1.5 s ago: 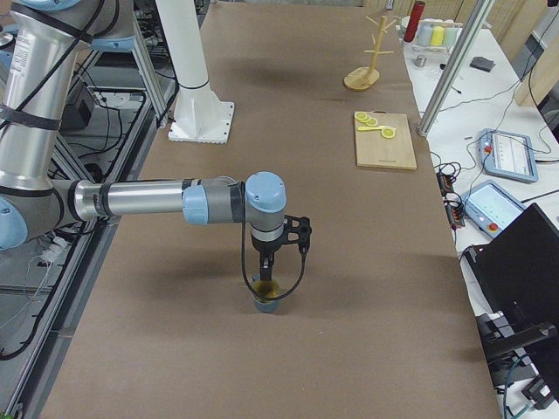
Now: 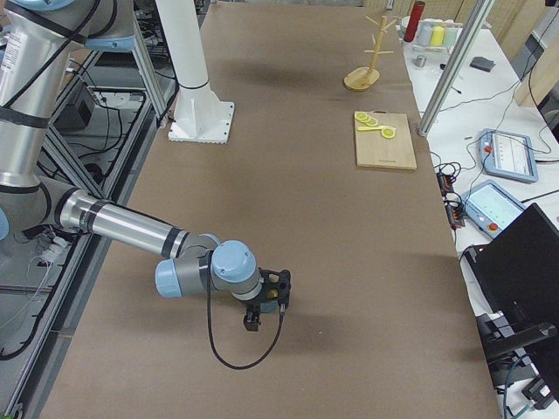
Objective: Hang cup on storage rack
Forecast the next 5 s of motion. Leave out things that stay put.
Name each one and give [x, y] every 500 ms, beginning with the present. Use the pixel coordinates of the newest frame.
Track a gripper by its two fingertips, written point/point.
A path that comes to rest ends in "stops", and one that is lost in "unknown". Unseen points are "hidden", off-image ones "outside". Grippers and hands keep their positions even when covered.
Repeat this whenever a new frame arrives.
blue cup with yellow interior: [266, 296] [266, 296] [266, 296] [267, 295] [271, 293] [287, 282] [311, 267] [328, 227] [329, 193] [327, 160] [325, 126]
robot's right gripper: [262, 292]/[259, 322] [269, 297]/[265, 325] [270, 295]/[268, 317] [267, 299]/[266, 314] [269, 303]/[269, 304] [281, 295]/[281, 296] [306, 275]/[306, 276] [323, 238]/[322, 239] [331, 188]/[330, 189] [329, 144]/[328, 144] [317, 124]/[316, 125]

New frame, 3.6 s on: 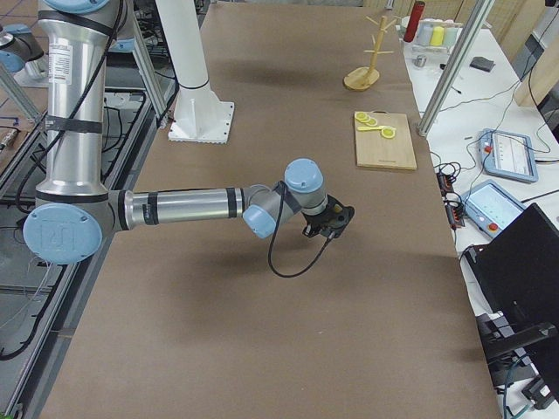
blue cup with yellow interior: [331, 221] [329, 188] [327, 155] [325, 121] [318, 114] [312, 108] stops
robot's left gripper: outside outside outside outside outside outside outside outside outside outside [324, 6]/[312, 10]
robot's right gripper: [324, 230]/[323, 231] [332, 181]/[331, 182] [327, 139]/[326, 140] [317, 122]/[316, 122] [311, 108]/[310, 108] [305, 106]/[304, 106] [305, 106]/[303, 107] [312, 103]/[301, 107] [331, 99]/[314, 107] [344, 128]/[331, 139] [355, 168]/[347, 184]

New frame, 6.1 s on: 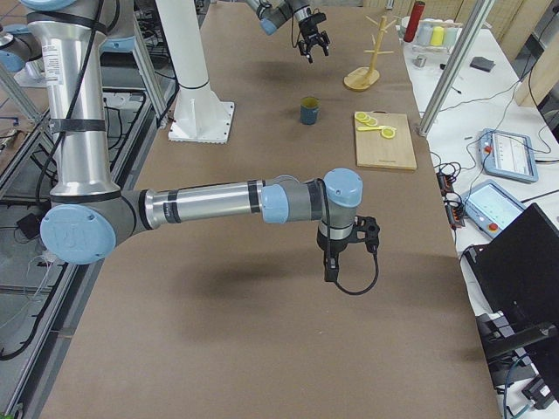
robot's left gripper: [326, 59]/[312, 66] [331, 74]/[317, 81] [327, 90]/[313, 97] [316, 99]/[305, 105] [311, 104]/[302, 107] [315, 101]/[308, 105] [320, 99]/[312, 103] [327, 95]/[319, 101] [336, 95]/[327, 100] [335, 96]/[325, 100] [330, 99]/[320, 103]
robot's right gripper: [326, 252]/[328, 280] [310, 281]/[311, 312] stops

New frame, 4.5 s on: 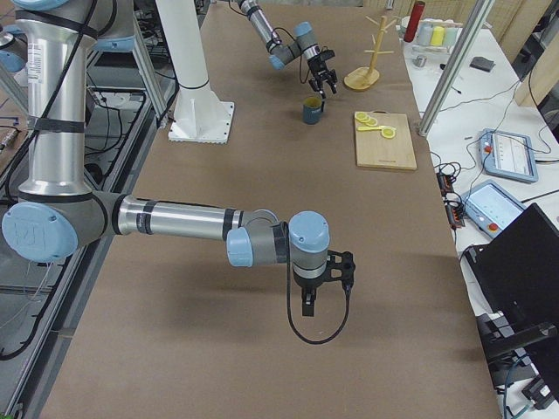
robot's left gripper: [334, 96]/[324, 100] [330, 99]/[320, 103] [327, 102]/[317, 105] [326, 103]/[317, 106] [325, 105]/[317, 108] [325, 105]/[317, 108] stops

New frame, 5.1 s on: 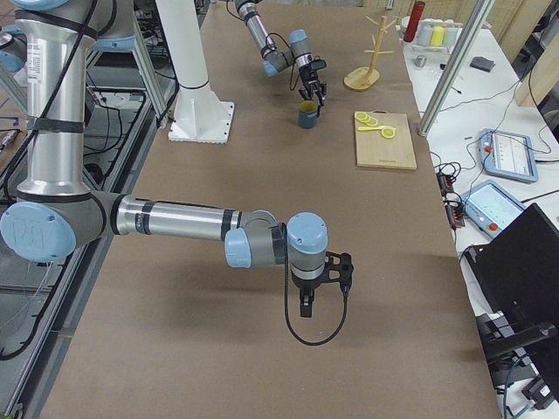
blue cup with yellow interior: [307, 114] [307, 115] [306, 115] [306, 115] [306, 115] [306, 115] [306, 115] [306, 113] [310, 107] [318, 99] [330, 86]
robot's left gripper: [322, 108]/[315, 110] [323, 106]/[312, 109] [322, 106]/[313, 109] [321, 108]/[313, 111] [318, 110]/[311, 112] [318, 111]/[312, 112] [317, 111]/[313, 112] [316, 111]/[315, 111] [320, 107]/[319, 107] [321, 101]/[321, 101] [326, 94]/[326, 93]

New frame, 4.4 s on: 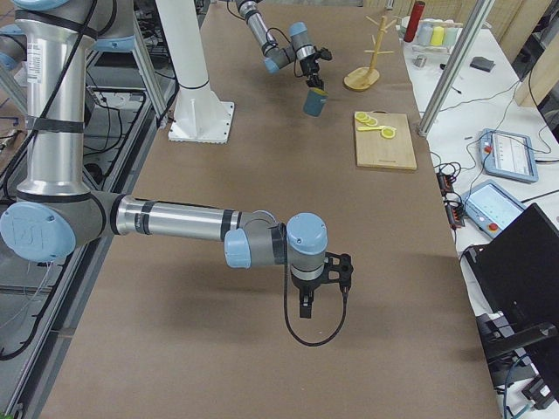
blue cup with yellow interior: [315, 101] [328, 89] [340, 76] [355, 64] [373, 52] [385, 43] [386, 41] stops
robot's left gripper: [321, 103]/[321, 103] [324, 96]/[324, 95] [335, 85]/[336, 85] [355, 71]/[356, 70] [371, 62]/[372, 61] [376, 57]/[376, 56] [374, 55]/[375, 54] [374, 53]/[375, 52] stops

